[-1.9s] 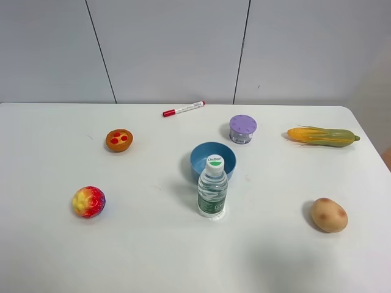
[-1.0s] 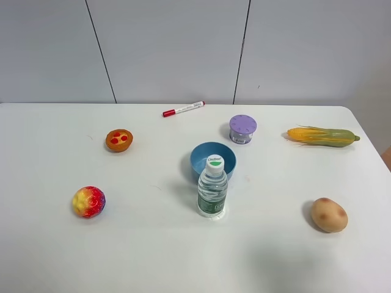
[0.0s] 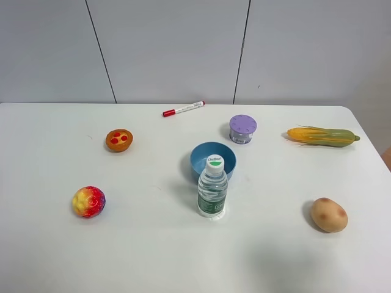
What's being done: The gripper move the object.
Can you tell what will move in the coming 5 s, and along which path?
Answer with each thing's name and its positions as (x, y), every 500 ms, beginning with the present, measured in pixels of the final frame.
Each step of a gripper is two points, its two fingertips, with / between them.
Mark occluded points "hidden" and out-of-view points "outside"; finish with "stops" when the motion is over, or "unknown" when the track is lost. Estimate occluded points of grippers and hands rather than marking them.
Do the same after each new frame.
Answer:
black robot gripper: outside (41, 44)/(40, 31) (155, 98)/(144, 85) (268, 153)/(249, 138) (356, 201)/(330, 184) (372, 216)/(340, 193) (371, 225)/(337, 200) (368, 224)/(333, 200) (356, 212)/(326, 192) (318, 164)/(290, 148) (287, 118)/(263, 109)

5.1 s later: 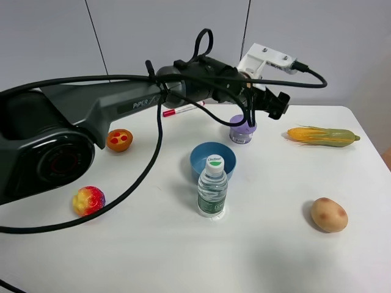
small can with purple lid: (243, 129) (243, 129) (243, 129) (243, 129) (243, 128) (239, 124) (213, 111) (187, 98) (146, 147) (141, 163) (141, 167)
black robot gripper: (282, 111)/(259, 104) (269, 132)/(247, 123) (254, 129)/(233, 121) (256, 133)/(233, 124) (256, 136)/(234, 126) (250, 132)/(229, 123) (226, 119)/(203, 109) (203, 107)/(177, 96) (160, 158)/(137, 145) (155, 173)/(130, 160) (157, 171)/(126, 155)

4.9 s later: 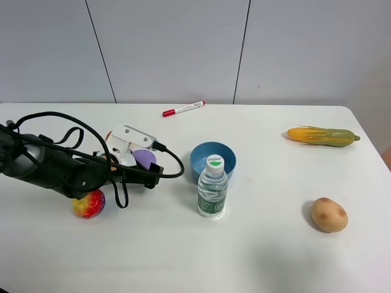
black robot gripper: (159, 177)/(126, 161) (150, 138)/(123, 126) (66, 94)/(39, 84) outside outside outside outside outside outside outside outside

